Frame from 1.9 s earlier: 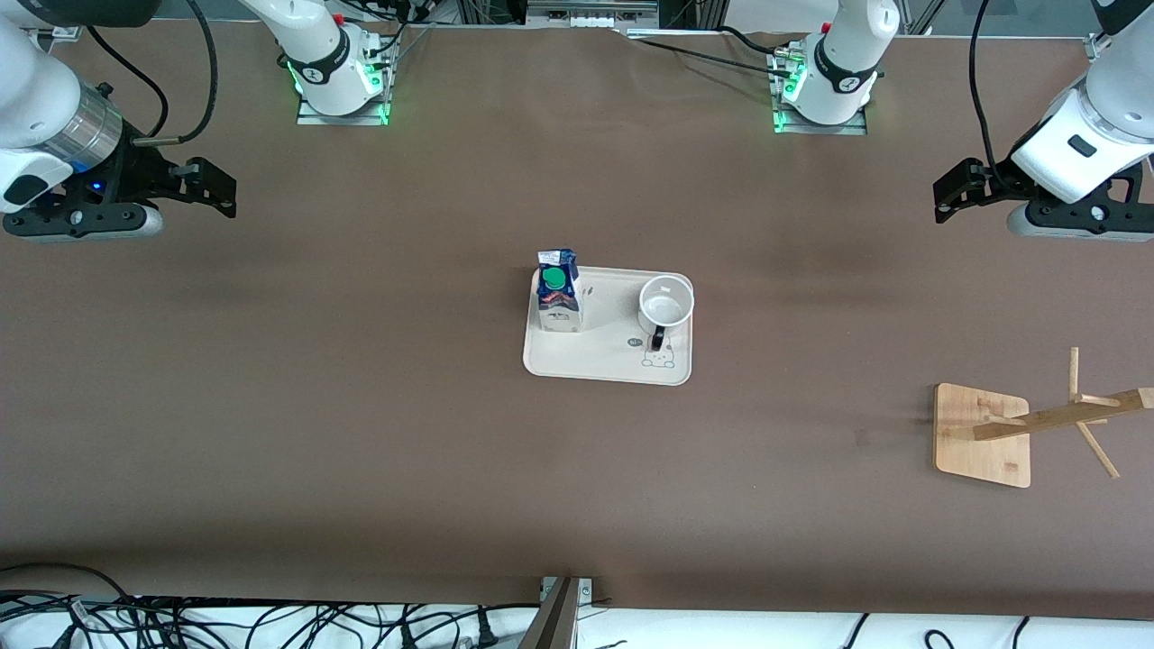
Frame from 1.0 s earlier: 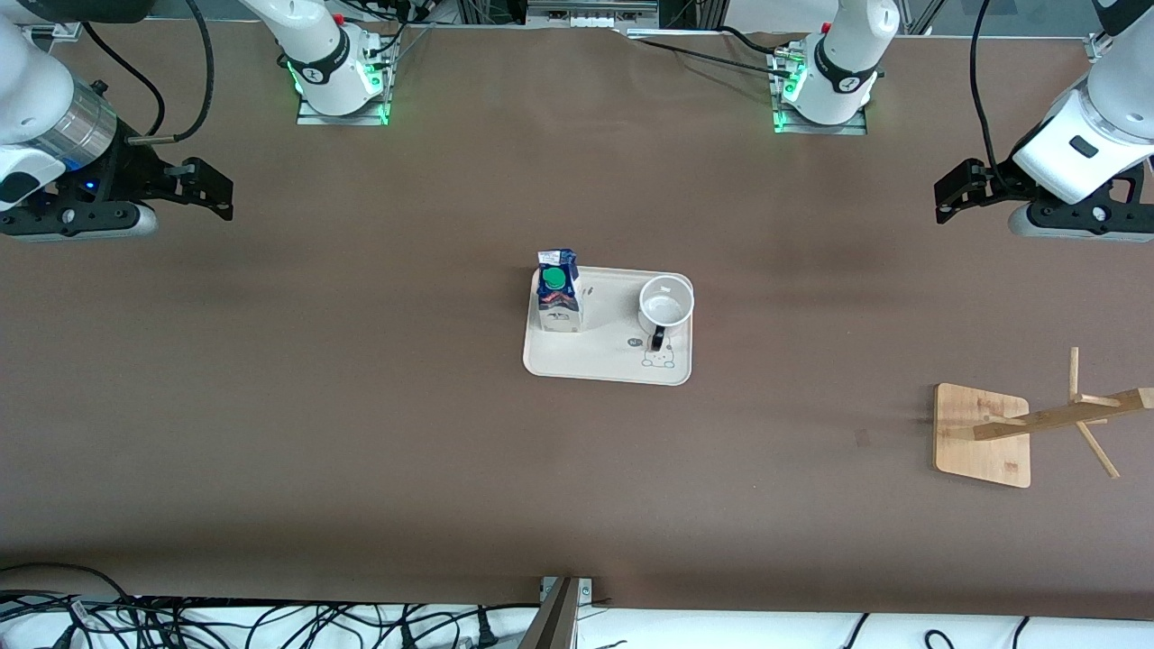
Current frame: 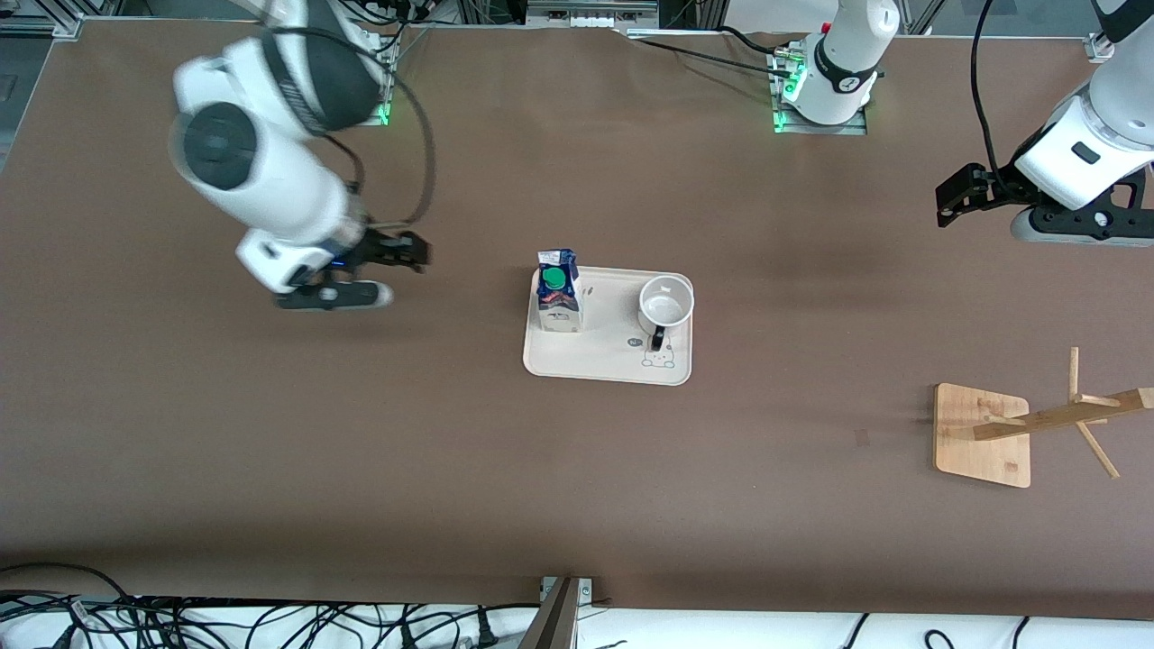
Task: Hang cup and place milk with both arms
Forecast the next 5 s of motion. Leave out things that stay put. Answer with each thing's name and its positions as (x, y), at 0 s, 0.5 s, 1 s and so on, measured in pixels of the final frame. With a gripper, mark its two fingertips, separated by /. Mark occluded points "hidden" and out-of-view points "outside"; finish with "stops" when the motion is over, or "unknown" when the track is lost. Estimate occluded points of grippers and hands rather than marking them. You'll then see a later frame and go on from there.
blue and white milk carton: (559, 290) (559, 290) (559, 290) (559, 290) (553, 292) (547, 294) (471, 307) (390, 322) (323, 334) stops
robot's left gripper: (942, 221)/(1016, 224) (938, 220)/(1011, 223) (941, 221)/(1015, 225) (942, 238)/(1018, 243) (943, 238)/(1019, 242) (943, 237)/(1019, 242) (939, 237)/(1015, 242) (914, 259)/(984, 266) (780, 301)/(842, 309) (631, 332)/(685, 333) (610, 305)/(661, 309)
robot's right gripper: (353, 269)/(413, 266) (490, 271)/(544, 277) (521, 266)/(575, 271) (538, 266)/(590, 270) (543, 271)/(572, 274) (544, 275)/(561, 276) (513, 280)/(530, 281) (374, 318)/(392, 316) (298, 321)/(315, 317) (297, 323)/(323, 318) (269, 324)/(321, 313)

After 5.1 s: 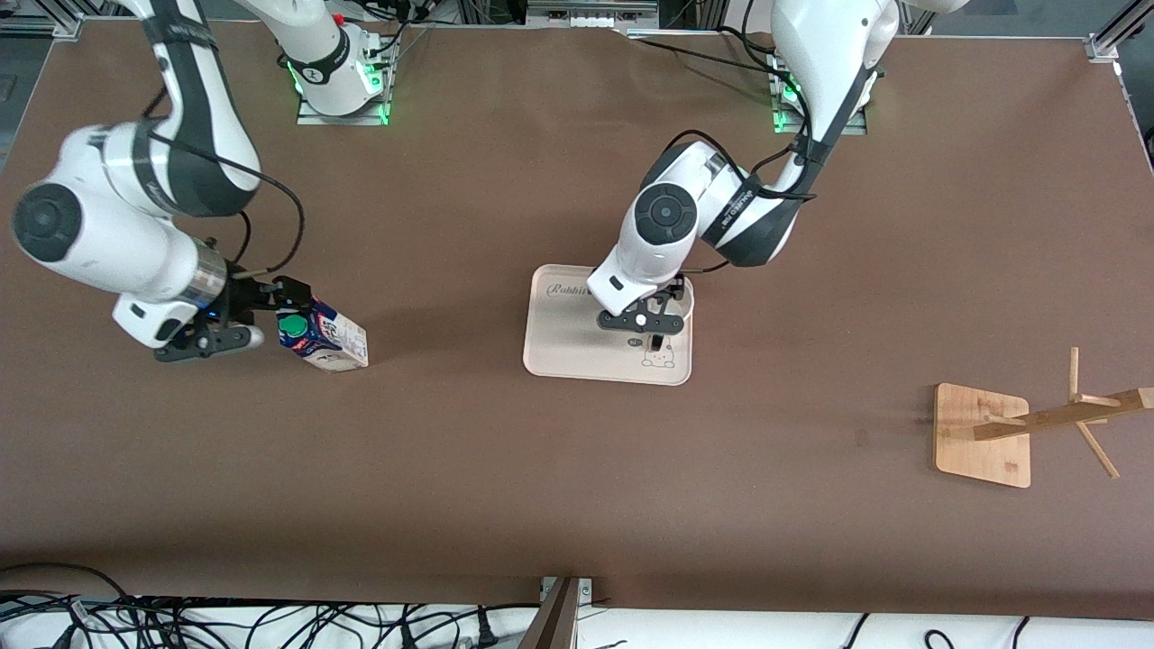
white smiley mug with black handle: (665, 306) (665, 306) (675, 311) (700, 323) (725, 335) (825, 358) (947, 378) (1038, 380) (1068, 368) (1088, 370) (1078, 443)
robot's left gripper: (606, 294)/(656, 298) (617, 289)/(655, 293) (636, 296)/(645, 298) (637, 298)/(640, 299) (666, 324)/(670, 324) (797, 338)/(802, 338) (945, 360)/(950, 360) (1024, 360)/(1029, 360) (1042, 352)/(1047, 352) (1077, 345)/(1082, 345) (1057, 339)/(1082, 338)
robot's right gripper: (252, 318)/(305, 307) (168, 246)/(234, 235) (145, 217)/(215, 207) (134, 225)/(206, 216) (121, 240)/(192, 234) stops

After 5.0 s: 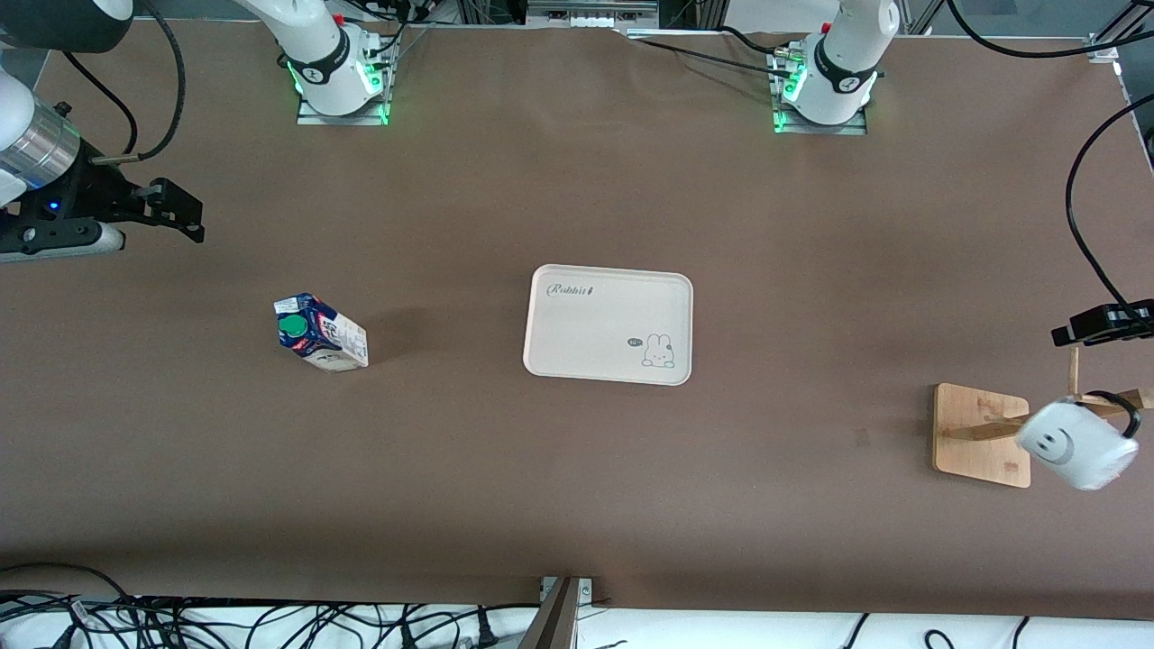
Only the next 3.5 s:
white smiley mug with black handle: (1078, 443) (1062, 385) (1060, 391) (1058, 397) stops
robot's left gripper: (1057, 339)/(1082, 338) (1039, 333)/(1097, 334) (1017, 301)/(1079, 307) (977, 291)/(1050, 300) (976, 291)/(1050, 300) (958, 268)/(1033, 277) (952, 253)/(1025, 262) (955, 253)/(1028, 262)

